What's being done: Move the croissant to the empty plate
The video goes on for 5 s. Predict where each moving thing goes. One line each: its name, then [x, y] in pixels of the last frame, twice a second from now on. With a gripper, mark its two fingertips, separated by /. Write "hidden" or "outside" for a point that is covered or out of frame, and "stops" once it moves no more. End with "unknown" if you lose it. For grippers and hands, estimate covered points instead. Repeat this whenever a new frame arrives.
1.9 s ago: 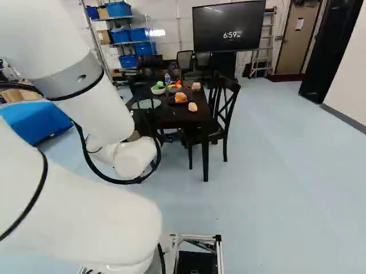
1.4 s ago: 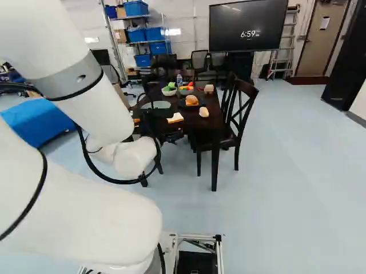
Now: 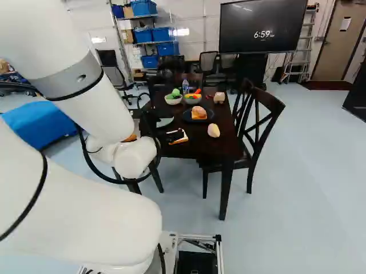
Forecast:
golden croissant: [125, 137] [122, 141] hidden hidden hidden hidden hidden [114, 152] stops
black gripper with orange fingertips: [145, 129]/[181, 131] [145, 129]/[181, 131] [145, 129]/[181, 131] [144, 128]/[180, 129] [143, 127]/[179, 128] [141, 125]/[177, 126] [136, 124]/[172, 124] [130, 122]/[166, 123] [125, 123]/[162, 124] [119, 124]/[156, 126] [112, 126]/[150, 127]

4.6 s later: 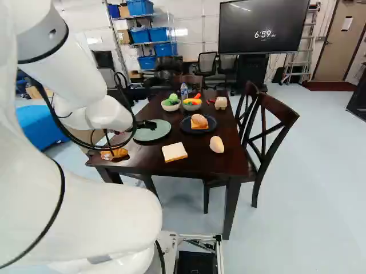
black gripper with orange fingertips: [118, 124]/[155, 126] [111, 126]/[148, 127] [106, 127]/[142, 128] [106, 128]/[140, 124] [106, 128]/[138, 120] [107, 130]/[135, 117] [109, 134]/[132, 117] [107, 138]/[129, 121] [103, 143]/[126, 126] [102, 148]/[125, 130] [102, 155]/[124, 138]

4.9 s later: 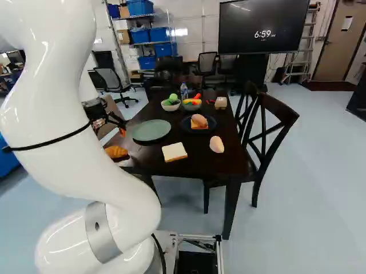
golden croissant: [114, 152] [114, 152] [115, 152] [115, 152] [115, 152] [116, 152] [116, 147] [120, 138] [128, 131] [135, 126] [143, 121]
black gripper with orange fingertips: [102, 154]/[124, 136] [102, 159]/[124, 143] [105, 158]/[123, 145] [108, 156]/[121, 147] [109, 155]/[120, 148] [110, 155]/[120, 148] [109, 151]/[121, 144] [112, 142]/[125, 134] [120, 135]/[133, 127] [128, 129]/[141, 122] [137, 124]/[148, 118]

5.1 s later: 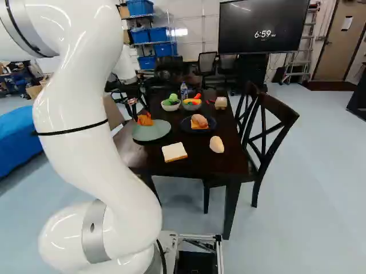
golden croissant: [145, 120] [150, 119] [151, 123] [149, 128] stops
black gripper with orange fingertips: [139, 123]/[150, 117] [144, 122]/[155, 116] [144, 125]/[157, 118] [140, 126]/[160, 115] [139, 123]/[159, 113] [138, 119]/[159, 108] [136, 117]/[158, 106] [135, 115]/[157, 105] [136, 115]/[159, 106] [139, 119]/[161, 108] [142, 121]/[165, 110]

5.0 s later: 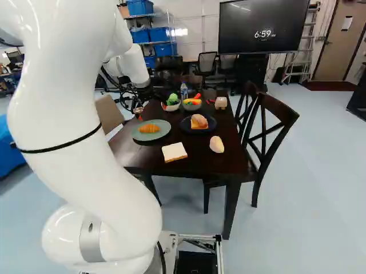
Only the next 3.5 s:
black gripper with orange fingertips: [142, 121]/[165, 110] [144, 124]/[170, 114] [143, 126]/[174, 118] [136, 123]/[169, 119] [136, 127]/[171, 126] [144, 128]/[180, 128] [146, 129]/[182, 130] [146, 129]/[182, 131]

